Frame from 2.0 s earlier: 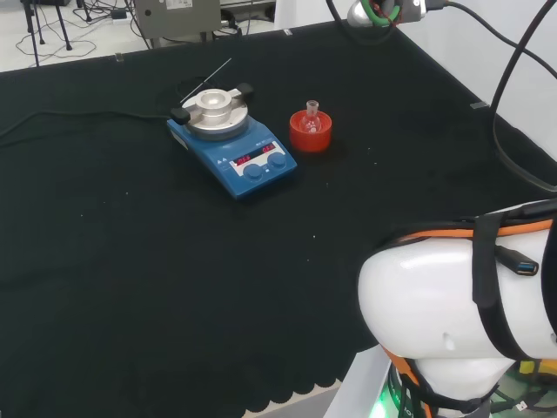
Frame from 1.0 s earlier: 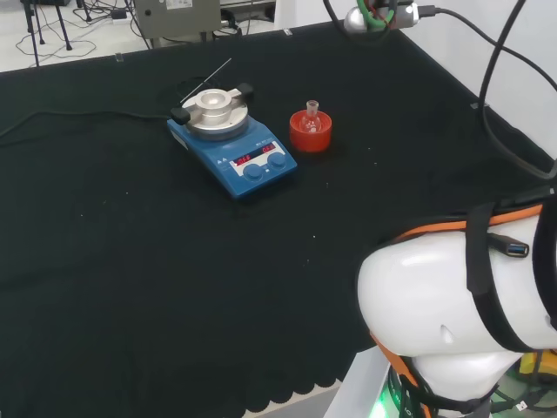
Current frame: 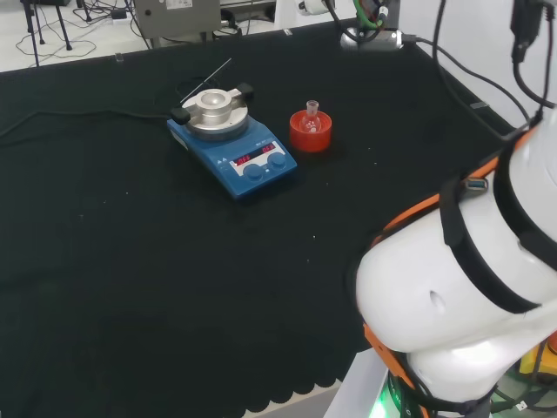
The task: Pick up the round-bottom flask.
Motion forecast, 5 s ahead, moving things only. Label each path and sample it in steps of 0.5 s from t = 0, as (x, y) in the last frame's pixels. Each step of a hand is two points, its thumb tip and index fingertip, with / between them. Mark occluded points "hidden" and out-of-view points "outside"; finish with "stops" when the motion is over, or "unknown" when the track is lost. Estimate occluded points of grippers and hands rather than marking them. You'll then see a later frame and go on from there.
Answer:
white robot hand: (301, 7)/(320, 0) (305, 28)/(322, 6) (303, 54)/(321, 29) (300, 82)/(318, 56) (305, 98)/(323, 71) (306, 107)/(321, 80) (305, 114)/(318, 87) (305, 122)/(315, 95) (305, 120)/(315, 96) stops

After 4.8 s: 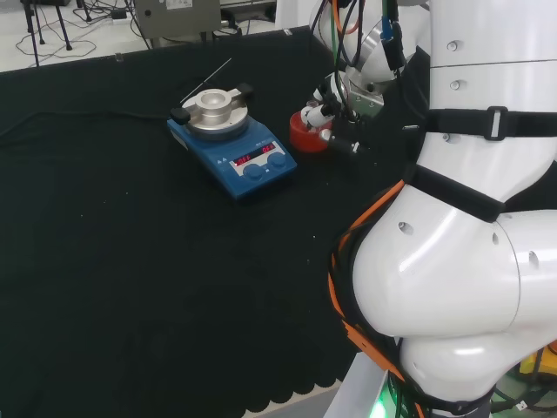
white robot hand: (305, 116)/(316, 97) (304, 116)/(314, 99) (303, 115)/(312, 101) (302, 113)/(310, 101) (304, 105)/(311, 94) stops

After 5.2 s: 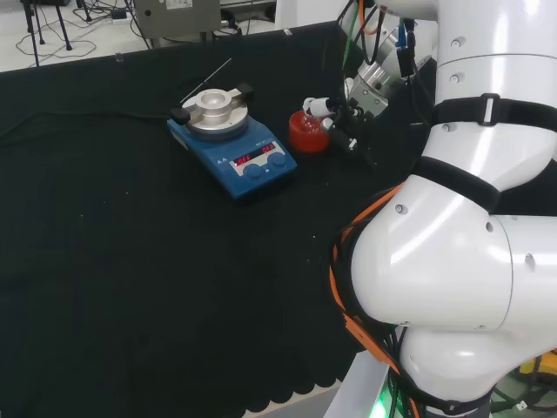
white robot hand: (307, 106)/(323, 104) (307, 103)/(323, 101) (307, 100)/(322, 98) (306, 97)/(322, 95) (300, 94)/(319, 90) (297, 100)/(318, 84) (305, 103)/(326, 88) (302, 107)/(321, 95) (300, 111)/(316, 103) (301, 112)/(314, 105) (299, 111)/(312, 103)

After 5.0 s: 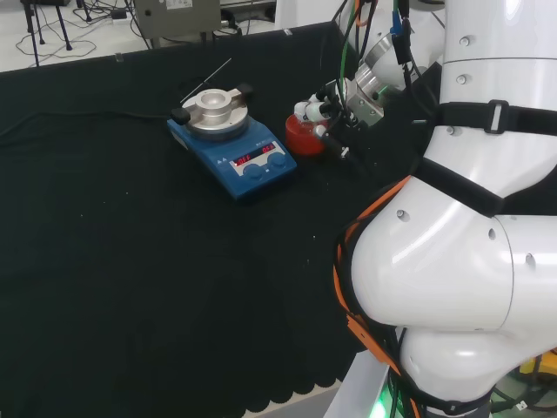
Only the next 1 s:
glass round-bottom flask: (308, 120) (307, 115) (304, 104)
white robot hand: (299, 111)/(312, 103) (300, 107)/(308, 99) (298, 97)/(304, 89)

